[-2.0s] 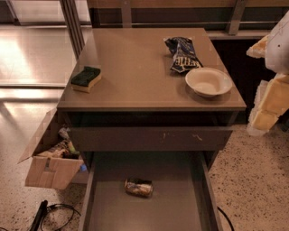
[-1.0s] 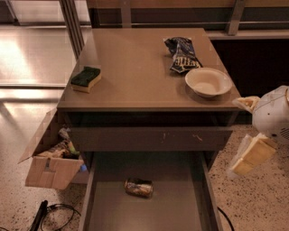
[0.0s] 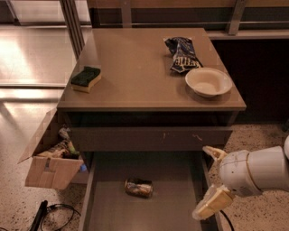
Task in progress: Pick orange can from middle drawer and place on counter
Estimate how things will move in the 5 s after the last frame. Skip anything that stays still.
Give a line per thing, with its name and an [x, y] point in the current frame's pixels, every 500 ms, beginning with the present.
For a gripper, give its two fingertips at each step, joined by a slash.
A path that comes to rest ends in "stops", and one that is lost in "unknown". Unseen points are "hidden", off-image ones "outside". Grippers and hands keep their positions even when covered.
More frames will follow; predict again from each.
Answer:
robot gripper: [204, 148]/[195, 217] [197, 158]/[182, 221] [185, 166]/[168, 224] [174, 168]/[156, 221] [166, 164]/[149, 214] [161, 165]/[146, 213] [153, 163]/[140, 210] [149, 160]/[137, 205] [149, 164]/[136, 207] [148, 168]/[135, 209] [145, 173]/[135, 203]

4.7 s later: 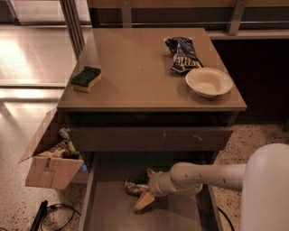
orange can: [139, 188] [138, 188] [137, 188] [138, 186] [144, 183] [150, 177] [153, 166] [155, 158] [156, 159] [155, 143] [154, 108]
robot gripper: [148, 169]/[135, 209] [144, 175]/[134, 201] [141, 178]/[135, 197] [142, 177]/[135, 195] [146, 173]/[141, 192] [152, 166]/[148, 187] [155, 155]/[151, 176] [156, 146]/[154, 168] [156, 145]/[154, 171] [155, 126]/[152, 159] [156, 90]/[151, 124]

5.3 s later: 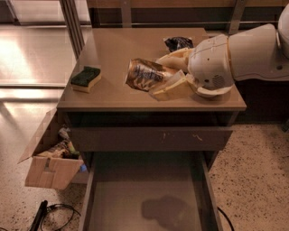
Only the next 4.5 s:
orange can: [154, 78] [150, 74] [144, 72] [140, 65] [139, 58] [141, 65] [146, 77] [146, 77] stops
robot gripper: [157, 61]/[150, 93] [154, 58]/[147, 91] [148, 57]/[140, 88] [145, 53]/[138, 78] [144, 48]/[136, 68] [145, 55]/[138, 74] [150, 68]/[144, 85] [152, 66]/[144, 87] [155, 63]/[144, 91] [159, 59]/[145, 95]

